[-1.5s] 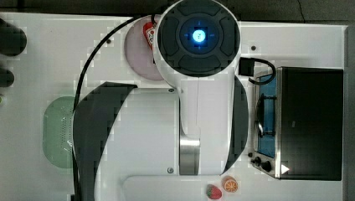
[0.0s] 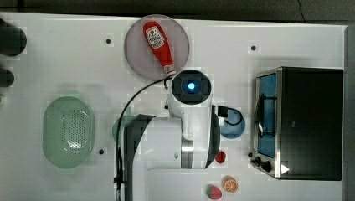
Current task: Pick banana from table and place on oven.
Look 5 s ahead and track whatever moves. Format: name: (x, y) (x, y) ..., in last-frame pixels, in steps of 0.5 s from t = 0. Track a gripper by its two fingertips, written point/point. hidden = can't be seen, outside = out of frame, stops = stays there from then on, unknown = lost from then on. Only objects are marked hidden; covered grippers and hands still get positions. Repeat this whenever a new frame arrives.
peeled yellow banana: hidden hidden (175, 123) (176, 123) (176, 123) hidden hidden (243, 104) (287, 102) hidden hidden
gripper: (195, 136)/(178, 114) (195, 133)/(180, 113) (193, 131)/(179, 114) (183, 133)/(172, 120) (183, 124)/(177, 117) (182, 118)/(177, 111) (194, 118)/(187, 109) (251, 110)/(243, 99) (320, 127)/(311, 117) (321, 147)/(309, 136) (333, 132)/(308, 113)

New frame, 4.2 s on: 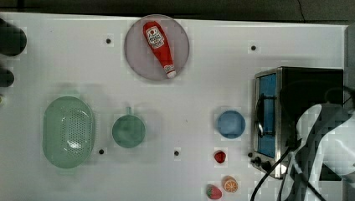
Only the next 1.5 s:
gripper: (326, 142)/(317, 133) (328, 138)/(311, 124) (343, 128)/(315, 108) outside/(331, 126)

